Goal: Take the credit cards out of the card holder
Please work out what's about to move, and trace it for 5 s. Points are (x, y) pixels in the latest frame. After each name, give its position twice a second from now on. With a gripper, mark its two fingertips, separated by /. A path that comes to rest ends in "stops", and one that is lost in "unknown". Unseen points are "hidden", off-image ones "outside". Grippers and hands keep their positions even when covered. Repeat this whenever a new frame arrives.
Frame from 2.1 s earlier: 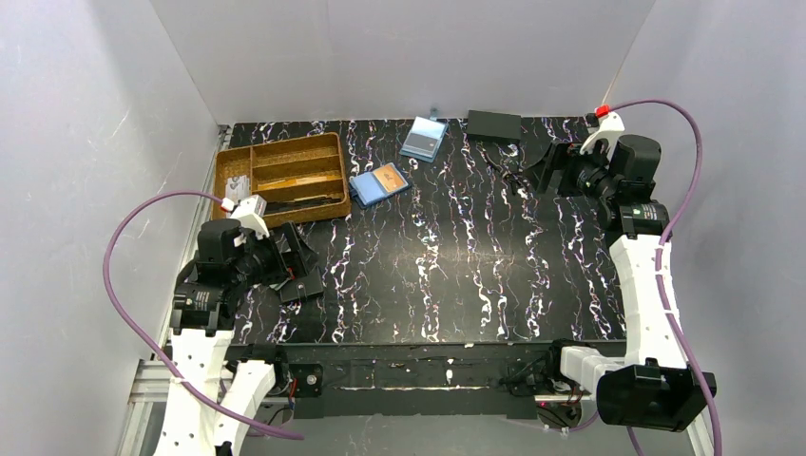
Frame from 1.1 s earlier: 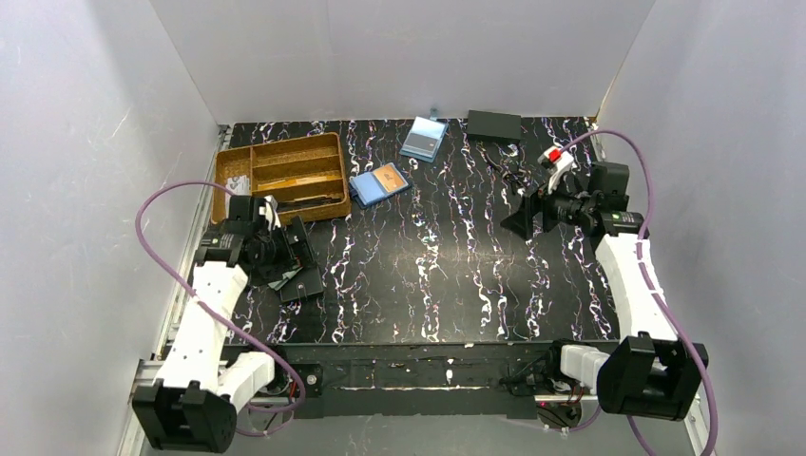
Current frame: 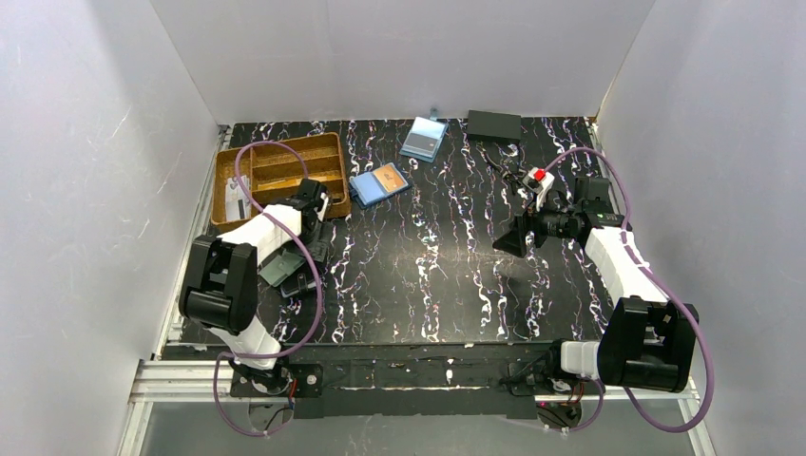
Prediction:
green card holder: (282, 265) (274, 269) (301, 267) (402, 272) (443, 269) stops
left gripper: (300, 256)/(310, 256) (288, 256)/(297, 258) (304, 253)/(314, 254) (408, 254)/(418, 253) (445, 260)/(456, 256) (414, 270)/(425, 260) (410, 274)/(421, 264) (418, 274)/(430, 268) (422, 273)/(437, 267) stops
right gripper: (492, 246)/(521, 257) (492, 248)/(521, 260) (492, 249)/(521, 261) (492, 250)/(522, 262) (493, 256)/(524, 267) (493, 270)/(524, 281) (476, 270)/(507, 288) (456, 262)/(485, 288) (452, 253)/(480, 282) (451, 251)/(478, 279) (442, 251)/(466, 277)

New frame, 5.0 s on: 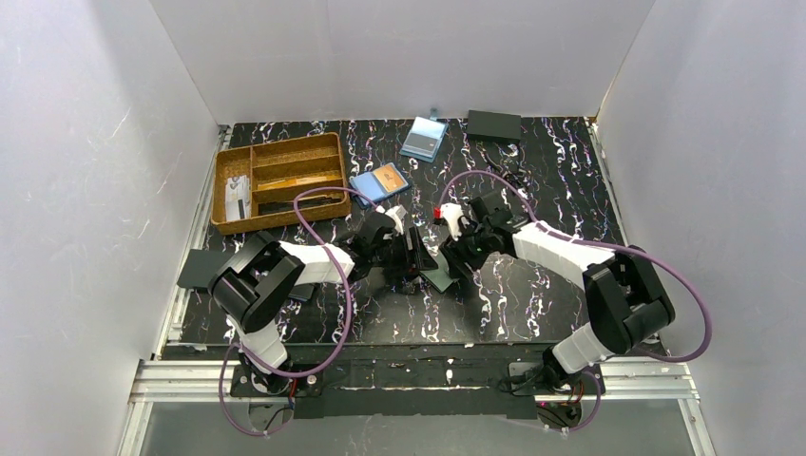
left gripper: (422, 275)/(438, 266) (424, 280)/(436, 273) (426, 283)/(436, 276) (425, 285)/(435, 278) (422, 291)/(432, 283) (418, 290)/(429, 283) (419, 295)/(428, 286) (431, 297)/(439, 288) (444, 298)/(452, 289) (457, 298)/(464, 289) (448, 294)/(456, 289)
right gripper: (442, 251)/(466, 277) (437, 252)/(460, 276) (439, 254)/(460, 274) (452, 259)/(467, 274) (470, 266)/(479, 276) (475, 276)/(493, 283) (479, 279)/(502, 285) (485, 274)/(505, 282) (491, 269)/(508, 279) stops

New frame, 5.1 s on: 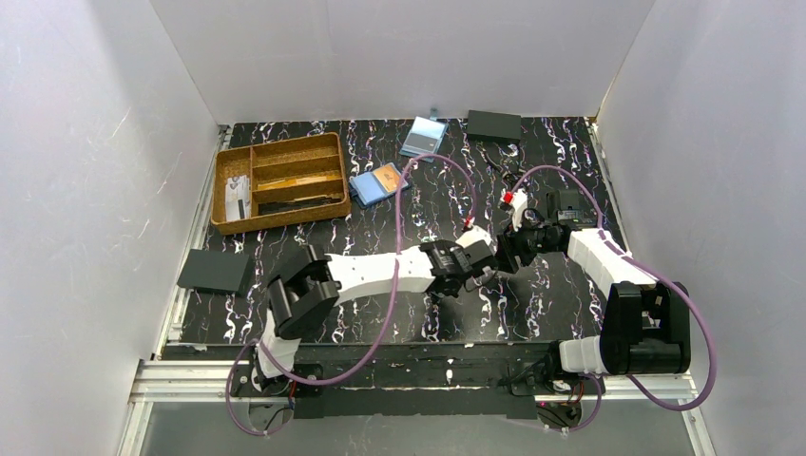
green card holder: hidden (442, 276) (428, 268) (413, 273) stops
left gripper: (446, 293)/(455, 288) (422, 276)/(430, 269) (398, 277)/(404, 270) (379, 281)/(384, 274) (380, 286)/(387, 278) (379, 291)/(389, 280) (390, 295)/(406, 286) (398, 286)/(411, 278) (405, 285)/(416, 279) stops
right gripper: (494, 265)/(510, 273) (485, 270)/(510, 276) (470, 273)/(499, 277) (446, 266)/(469, 267) (418, 265)/(440, 263) (397, 271)/(416, 263) (403, 276)/(422, 267) (421, 275)/(440, 269) (433, 273)/(452, 270) (430, 267)/(449, 266) (430, 265)/(449, 265)

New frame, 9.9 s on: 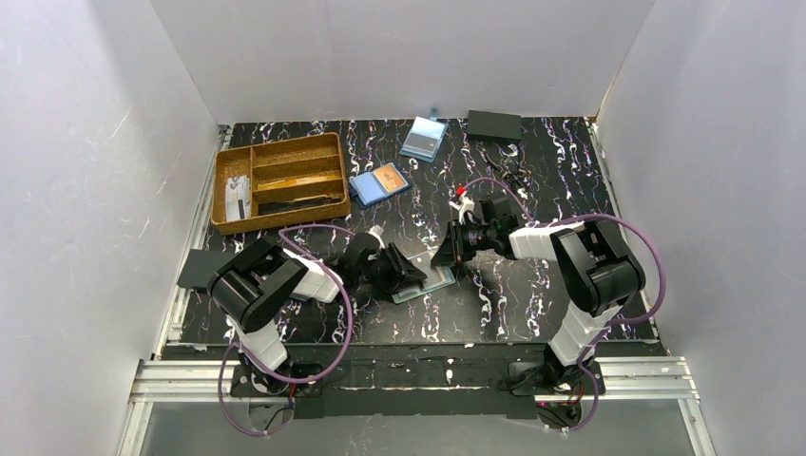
black credit card: (426, 271) (421, 272) (410, 273) (403, 276) (397, 275) (402, 253) (418, 243) (432, 234) (437, 230) (438, 241) (438, 249)
left gripper: (418, 285)/(427, 276) (416, 285)/(425, 276) (411, 285)/(416, 278) (403, 286)/(407, 281) (389, 286)/(393, 281) (388, 267)/(392, 260) (404, 256)/(408, 250) (418, 247)/(422, 240) (422, 244)/(429, 237) (405, 256)/(424, 246) (394, 264)/(422, 252)
right gripper: (431, 265)/(450, 265) (430, 266)/(448, 265) (428, 266)/(447, 265) (426, 266)/(445, 264) (429, 266)/(446, 269) (440, 249)/(440, 274) (444, 239)/(445, 264) (446, 232)/(448, 251) (443, 234)/(446, 239) (445, 243)/(448, 248) (447, 251)/(450, 256)

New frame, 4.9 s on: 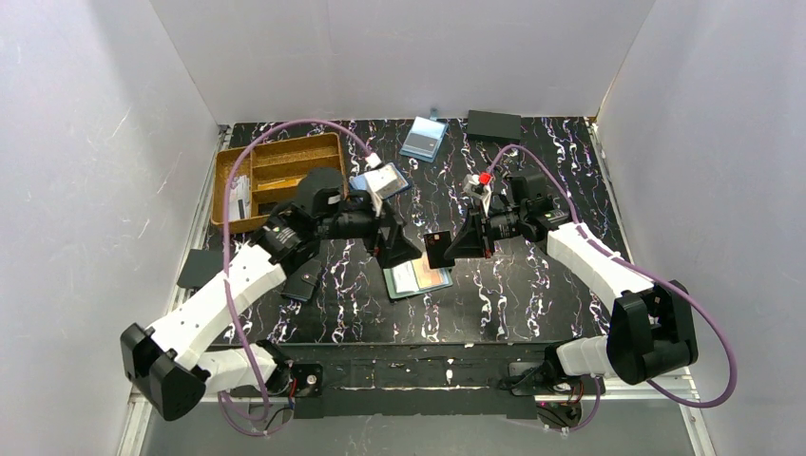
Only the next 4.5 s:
black credit card: (438, 249) (439, 249) (425, 240) (365, 199) (313, 164) (307, 160) (307, 164) (306, 167) (309, 176) (311, 184)
left gripper: (390, 266)/(421, 253) (413, 257)/(430, 248) (415, 241)/(422, 235) (354, 203)/(360, 196) (301, 169)/(306, 161) (297, 164)/(302, 156) (295, 168)/(301, 160) (293, 173)/(300, 165) (295, 180)/(301, 173) (297, 187)/(302, 180)
right gripper: (447, 251)/(450, 256) (446, 251)/(450, 256) (450, 253)/(457, 258) (467, 257)/(486, 261) (481, 261)/(512, 263) (481, 262)/(513, 265) (481, 263)/(513, 265) (481, 265)/(514, 266) (490, 263)/(521, 268) (499, 261)/(529, 270)

